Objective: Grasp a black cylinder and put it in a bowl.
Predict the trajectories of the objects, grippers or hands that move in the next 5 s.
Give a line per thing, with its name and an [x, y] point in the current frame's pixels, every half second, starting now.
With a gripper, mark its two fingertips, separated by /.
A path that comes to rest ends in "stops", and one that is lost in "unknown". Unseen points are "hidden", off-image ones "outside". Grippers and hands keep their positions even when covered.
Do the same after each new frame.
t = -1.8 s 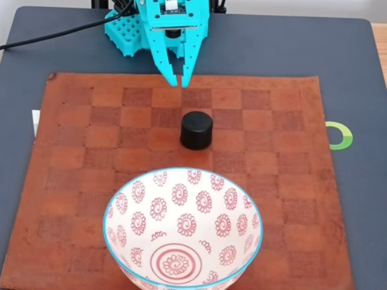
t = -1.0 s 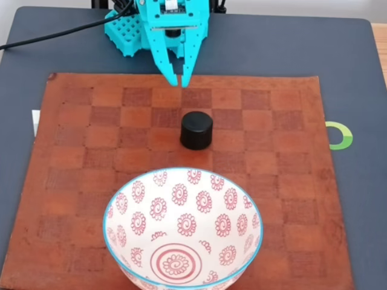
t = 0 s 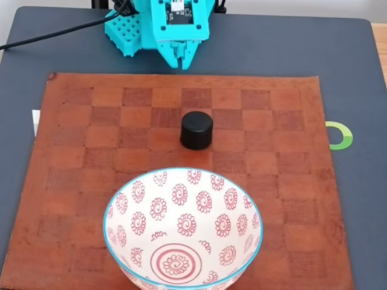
black cylinder: [197, 130] [197, 130] [197, 130] [197, 130] [197, 130] [197, 130] [197, 130] [197, 130] [196, 130] [194, 130] [190, 103]
turquoise gripper: [175, 67]/[184, 69] [168, 84]/[202, 86] [163, 100]/[217, 102] [167, 113]/[221, 113] [171, 124]/[225, 124] [174, 129]/[228, 129] [171, 132]/[223, 131] [172, 132]/[217, 131] [175, 132]/[213, 130] [174, 132]/[210, 129] [171, 104]/[207, 102]

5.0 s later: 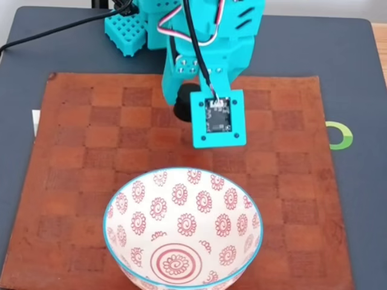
black cylinder: [190, 103] [184, 107] [168, 100] [152, 94] [169, 162] [187, 231] [192, 259] stops
turquoise gripper: [171, 104]/[207, 102] [163, 108]/[201, 105] [146, 102]/[187, 98] [128, 96]/[174, 92] [138, 142]/[184, 136] [148, 187]/[194, 179] [150, 174]/[179, 170] [148, 116]/[159, 117] [149, 63]/[160, 65] [153, 53]/[163, 54] [158, 74]/[168, 75]

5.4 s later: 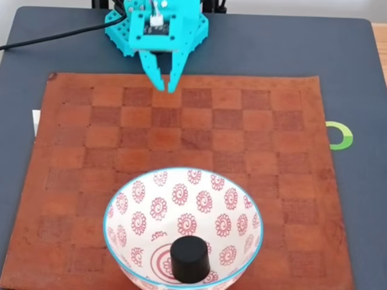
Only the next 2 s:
turquoise gripper: [161, 90]/[171, 92] [156, 100]/[166, 102] [151, 101]/[160, 103] stops

